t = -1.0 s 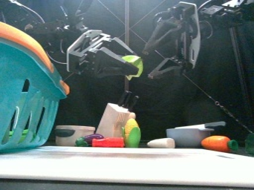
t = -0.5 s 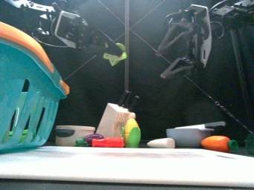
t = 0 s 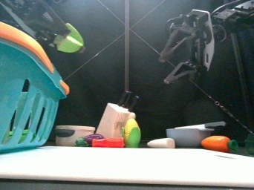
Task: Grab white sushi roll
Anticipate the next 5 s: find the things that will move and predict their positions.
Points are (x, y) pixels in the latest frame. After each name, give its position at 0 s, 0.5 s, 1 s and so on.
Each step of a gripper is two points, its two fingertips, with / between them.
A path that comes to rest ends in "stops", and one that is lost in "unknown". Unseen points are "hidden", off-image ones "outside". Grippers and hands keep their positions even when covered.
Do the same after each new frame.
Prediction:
light green toy lettuce leaf: (69, 39) (36, 54) (20, 125) (18, 128) (16, 131) stops
left gripper: (69, 33)/(83, 50) (29, 50)/(48, 63) (10, 60)/(42, 76) (47, 56)/(66, 75) (80, 54)/(89, 74) (97, 63)/(101, 78) (114, 71)/(114, 82) (124, 77)/(120, 86) (123, 79)/(119, 87) (121, 81)/(117, 90) (121, 81)/(117, 90)
right gripper: (160, 61)/(166, 82) (160, 66)/(166, 87) (160, 69)/(166, 89) (160, 72)/(167, 91) (165, 75)/(173, 93) (192, 74)/(203, 92) (218, 74)/(234, 92) (242, 76)/(252, 91) (253, 87)/(253, 98) (253, 109)/(253, 114) outside

